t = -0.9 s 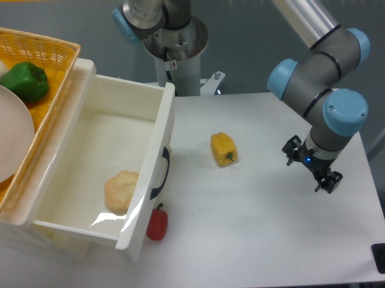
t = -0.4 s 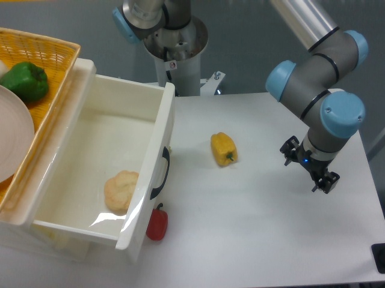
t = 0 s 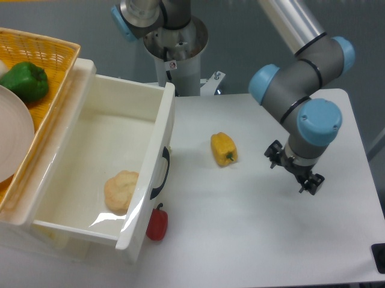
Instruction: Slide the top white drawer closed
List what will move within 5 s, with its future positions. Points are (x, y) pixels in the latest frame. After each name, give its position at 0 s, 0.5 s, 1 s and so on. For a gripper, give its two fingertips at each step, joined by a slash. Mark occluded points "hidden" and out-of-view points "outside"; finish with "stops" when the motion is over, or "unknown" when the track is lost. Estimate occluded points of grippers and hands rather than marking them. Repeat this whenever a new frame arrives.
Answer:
top white drawer: (108, 163) (108, 163) (108, 163) (108, 163) (108, 163) (108, 163) (108, 163) (106, 163) (101, 161) (94, 160) (87, 159)
round bread roll: (123, 191) (123, 191) (123, 191) (123, 191) (123, 191) (123, 191) (123, 191) (122, 190) (115, 188) (103, 187) (90, 185)
gripper: (299, 189)/(273, 167) (282, 185)/(251, 171) (244, 185)/(234, 182) (201, 182)/(201, 182) (186, 184)/(186, 184) (179, 177)/(179, 177) (173, 172)/(173, 172) (168, 169)/(168, 169) (163, 168)/(163, 168) (153, 164)/(153, 164) (139, 162)/(139, 162)

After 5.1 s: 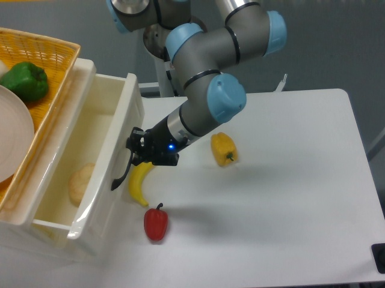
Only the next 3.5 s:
top white drawer: (85, 159) (76, 157) (69, 156) (62, 154) (58, 155) stops
round bread roll: (87, 184) (75, 183) hidden hidden hidden hidden hidden hidden
gripper: (135, 162)/(135, 162) (120, 161)/(120, 161) (109, 159)/(109, 159) (101, 160)/(101, 160) (97, 163)/(95, 162) (131, 170)/(120, 164) (191, 179)/(177, 174) (261, 194)/(227, 186)

